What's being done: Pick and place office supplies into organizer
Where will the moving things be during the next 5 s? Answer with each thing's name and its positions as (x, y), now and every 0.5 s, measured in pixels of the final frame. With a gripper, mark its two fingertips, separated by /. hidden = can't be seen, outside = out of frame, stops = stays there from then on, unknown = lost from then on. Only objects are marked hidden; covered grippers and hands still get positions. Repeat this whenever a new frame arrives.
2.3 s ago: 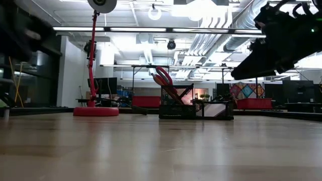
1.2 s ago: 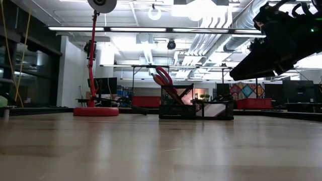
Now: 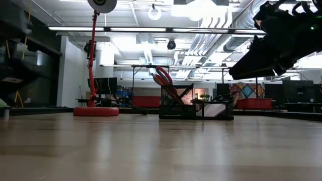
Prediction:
purple sticky note pad: hidden (27, 130) (68, 129) (73, 128) (74, 128) (74, 128) (84, 128) (100, 129) (115, 129) (123, 127) (111, 129)
robot's left gripper: outside (85, 119)/(85, 119) (120, 80)/(120, 80) (51, 111)/(51, 111) (50, 92)/(50, 92) (54, 99)/(54, 99) (72, 116)/(72, 116) (86, 112)/(86, 112) (110, 119)/(110, 119) (117, 117)/(117, 117) (118, 117)/(118, 117)
robot's right gripper: (228, 74)/(232, 77) (227, 73)/(231, 78) (232, 75)/(235, 79) (221, 50)/(220, 68) (181, 82)/(185, 101) (169, 87)/(181, 114) (163, 89)/(176, 113) (156, 110)/(171, 134) (157, 114)/(174, 136) (144, 117)/(164, 141) (127, 109)/(143, 136)

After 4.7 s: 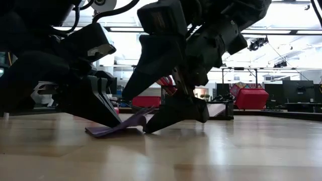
purple sticky note pad: (121, 125) (105, 132) (106, 132) (105, 132) (112, 129) (120, 126) (122, 124) (131, 111) (161, 81) (188, 85) (214, 88)
robot's left gripper: (118, 117)/(118, 117) (118, 117)/(118, 117) (116, 115)/(116, 115) (110, 102)/(110, 102) (92, 114)/(92, 114) (96, 118)/(96, 118) (99, 118)/(99, 118) (111, 107)/(110, 107) outside outside outside
robot's right gripper: (133, 118)/(156, 146) (130, 112)/(143, 135) (145, 123)/(157, 142) (148, 128)/(160, 145) (146, 129)/(159, 145) (134, 118)/(147, 136) (124, 108)/(136, 128) (132, 122)/(133, 122) (170, 65)/(170, 65) (214, 57)/(214, 57) (216, 87)/(216, 87)

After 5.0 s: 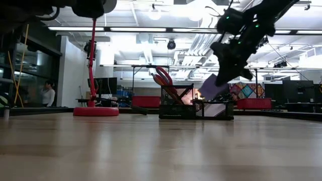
purple sticky note pad: (214, 88) (215, 100) (214, 104) (214, 108) stops
robot's left gripper: outside outside outside outside outside (140, 53)/(140, 53) (121, 52)/(121, 53) (88, 58)/(87, 58) (77, 46)/(76, 46) (71, 37)/(70, 37) (67, 22)/(67, 22)
robot's right gripper: (216, 87)/(216, 87) (217, 99)/(217, 99) (217, 99)/(220, 100) (217, 98)/(222, 98) (194, 62)/(196, 67) (225, 41)/(220, 50) (257, 53)/(247, 60) (270, 36)/(257, 46) (274, 27)/(261, 36) (280, 23)/(266, 33) (272, 33)/(262, 41)

